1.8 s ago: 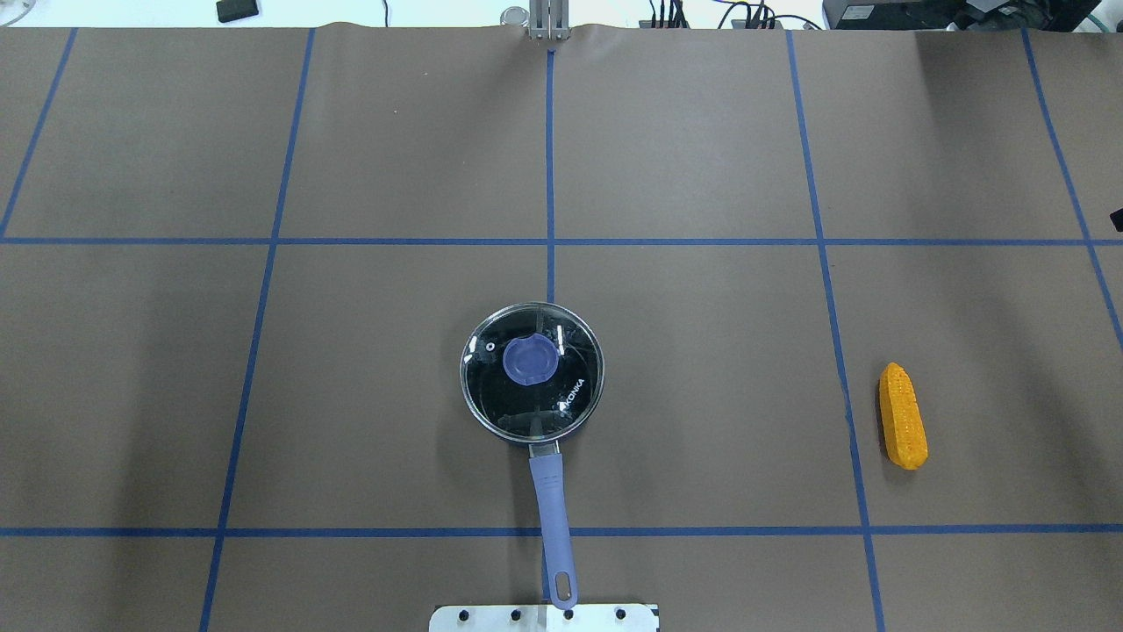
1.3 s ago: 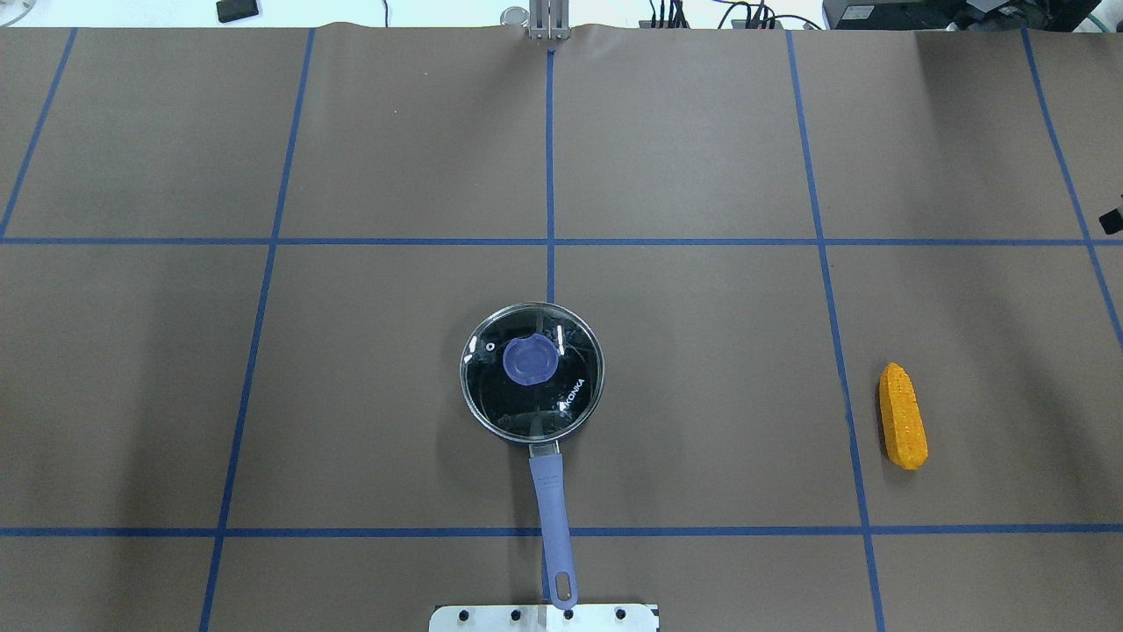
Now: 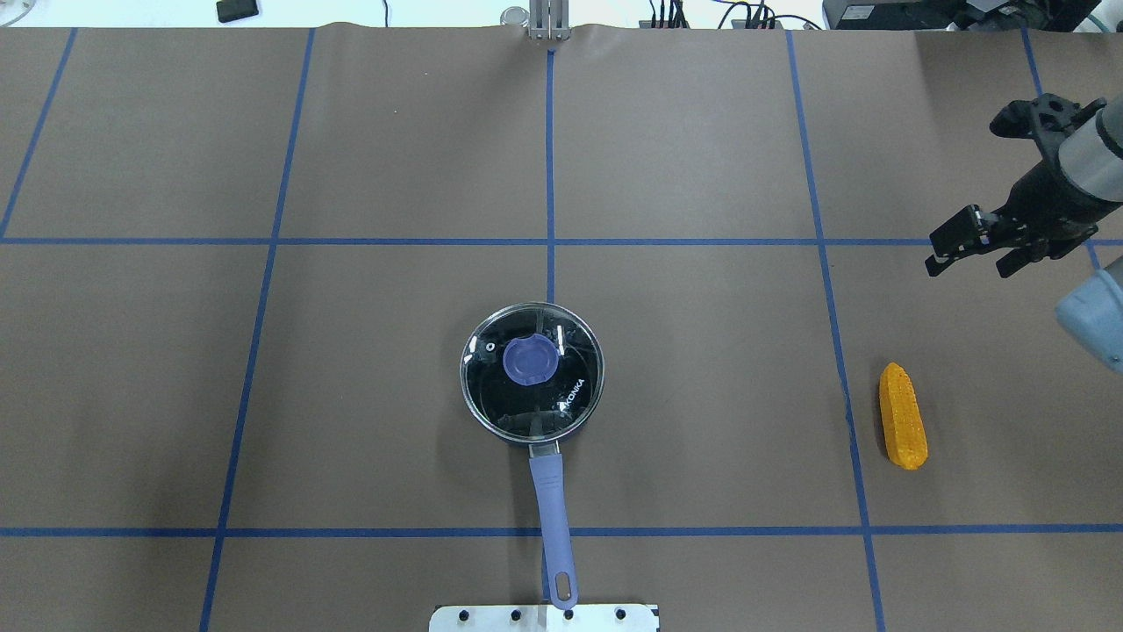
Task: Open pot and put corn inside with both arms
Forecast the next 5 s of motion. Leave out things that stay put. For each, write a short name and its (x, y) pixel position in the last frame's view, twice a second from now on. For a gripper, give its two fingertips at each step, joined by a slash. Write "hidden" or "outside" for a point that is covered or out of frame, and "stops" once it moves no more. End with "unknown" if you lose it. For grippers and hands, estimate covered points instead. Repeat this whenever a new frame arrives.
yellow corn cob: (902, 416) (902, 416) (902, 416) (902, 416) (902, 416) (902, 416) (902, 416) (902, 416) (898, 417) (895, 413) (892, 388)
robot's left gripper: outside outside outside outside/(21, 194) (45, 194)/(114, 195) (100, 197)/(176, 198) (103, 197)/(180, 199) (106, 199)/(183, 201) (111, 204)/(187, 206) (122, 208)/(198, 208) (182, 220)/(260, 218)
robot's right gripper: (931, 271)/(997, 272) (874, 307)/(941, 309) (856, 324)/(924, 327) (855, 335)/(923, 337) (873, 356)/(939, 359) (872, 370)/(937, 372) (870, 388)/(934, 390) (863, 396)/(923, 399) (869, 399)/(908, 400) (869, 399)/(896, 400) (871, 370)/(898, 372)

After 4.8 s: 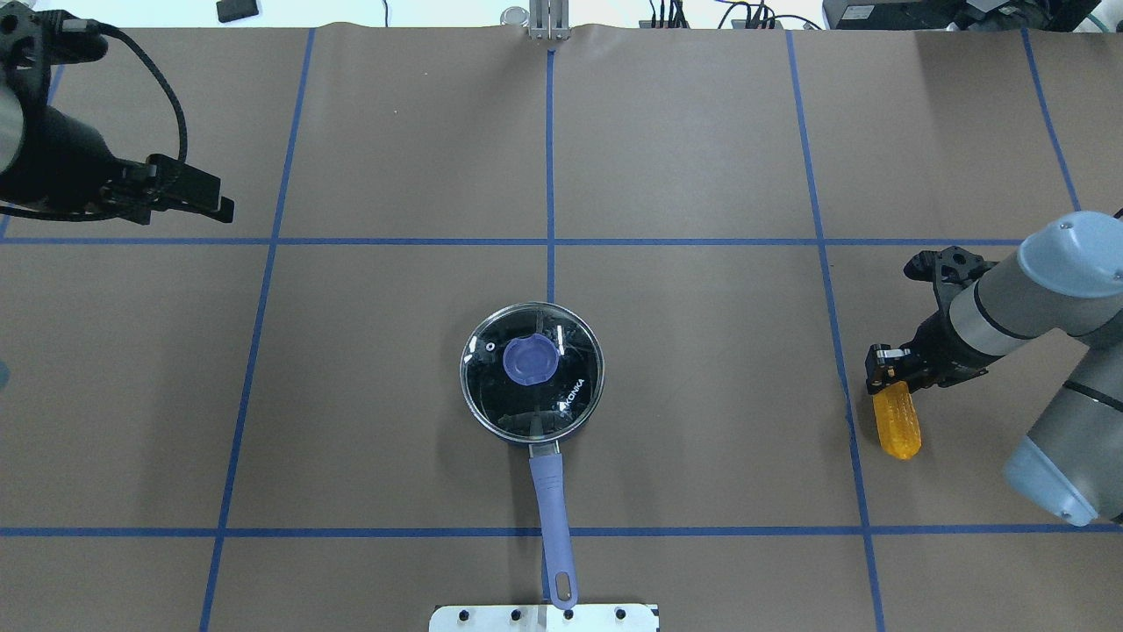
yellow corn cob: (895, 407) (886, 353) (877, 303) (857, 274) (846, 265) (842, 264) (837, 265) (833, 265) (828, 263) stops
robot's left gripper: (154, 214)/(230, 213) (257, 250)/(337, 247) (354, 311)/(436, 312) (422, 335)/(503, 335) (474, 351)/(552, 353) (491, 350)/(567, 351) (493, 350)/(568, 351) (497, 348)/(570, 349) (506, 350)/(559, 351) stops
robot's right gripper: (870, 388)/(897, 389) (863, 332)/(891, 336) (854, 281)/(881, 285) (833, 248)/(861, 253) (823, 237)/(851, 242) (819, 238)/(847, 243) (813, 238)/(841, 243) (809, 238)/(837, 243) stops

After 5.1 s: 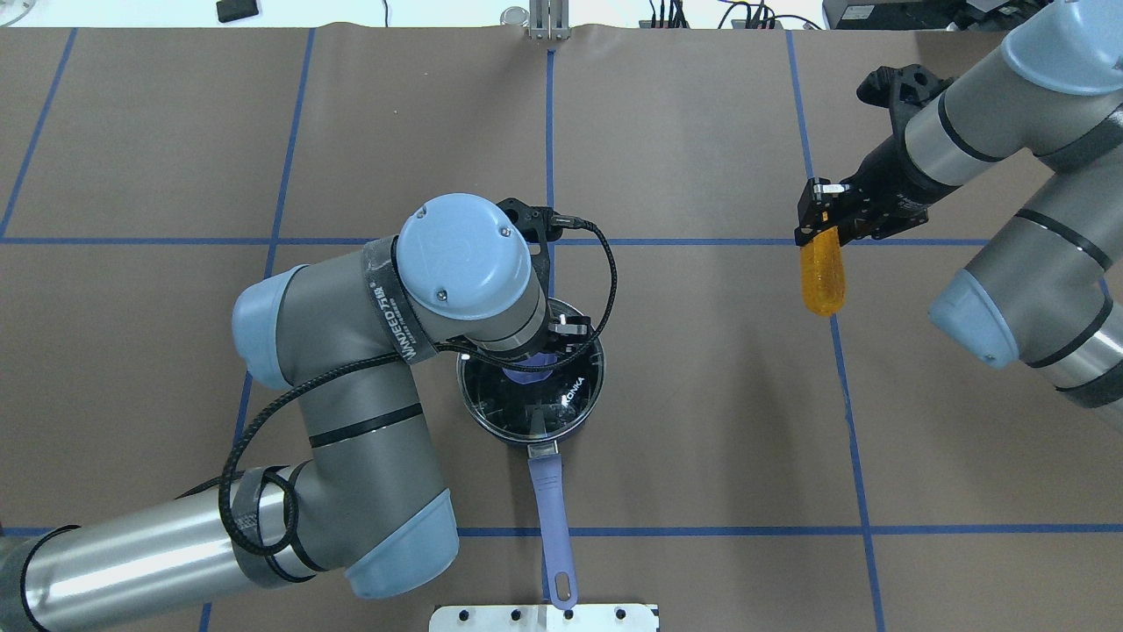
yellow corn cob: (821, 267) (789, 259) (715, 280) (636, 312) (574, 340) (551, 359) (530, 376) (512, 389) stops
glass lid with blue knob: (530, 367) (432, 359) (326, 342) (227, 335) (150, 334) (127, 345) (112, 353) (117, 353) (129, 349) stops
robot's left gripper: (506, 345)/(557, 348) (412, 337)/(464, 347) (300, 308)/(348, 324) (190, 296)/(234, 316) (119, 308)/(160, 329) (92, 323)/(132, 344) (87, 327)/(127, 348) (94, 329)/(133, 349) (109, 324)/(147, 343) stops
robot's right gripper: (798, 240)/(826, 244) (767, 230)/(796, 235) (702, 242)/(731, 248) (617, 268)/(647, 275) (551, 309)/(582, 315) (531, 333)/(561, 338) (514, 335)/(555, 341) (503, 295)/(576, 309) (514, 279)/(587, 294) stops

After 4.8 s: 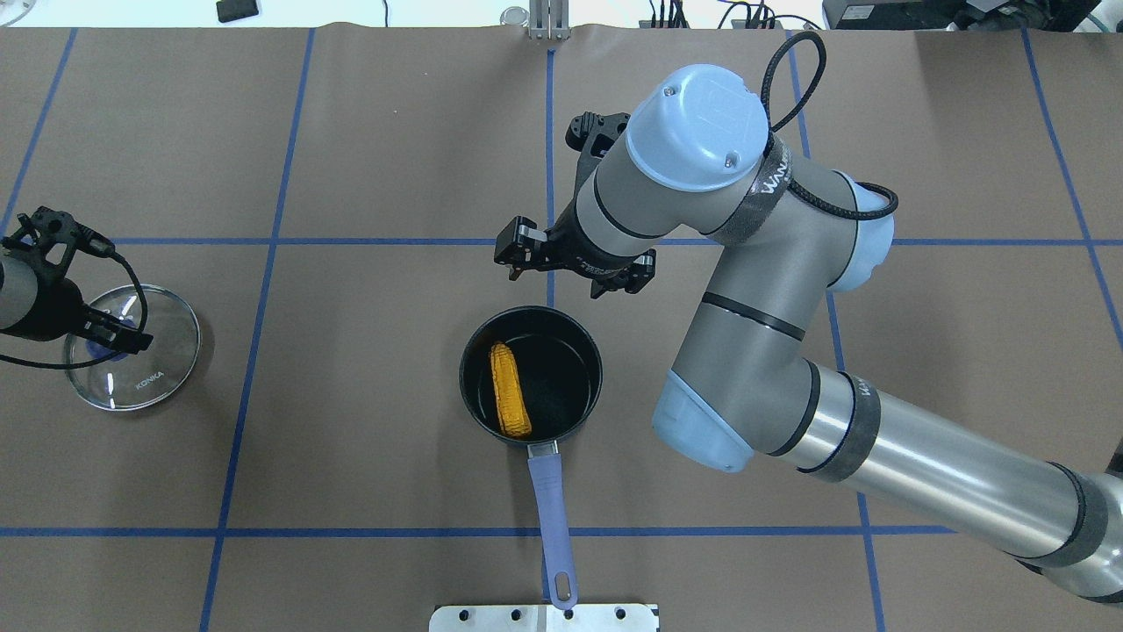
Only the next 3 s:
robot's left gripper: (110, 324)/(148, 343) (106, 321)/(149, 343) (69, 293)/(124, 317) outside/(10, 275) outside outside outside
robot's right gripper: (517, 274)/(591, 290) (519, 273)/(593, 289) (543, 249)/(617, 267) (658, 199)/(727, 207) (810, 157)/(875, 157) (992, 161)/(1058, 153) (1117, 192)/outside

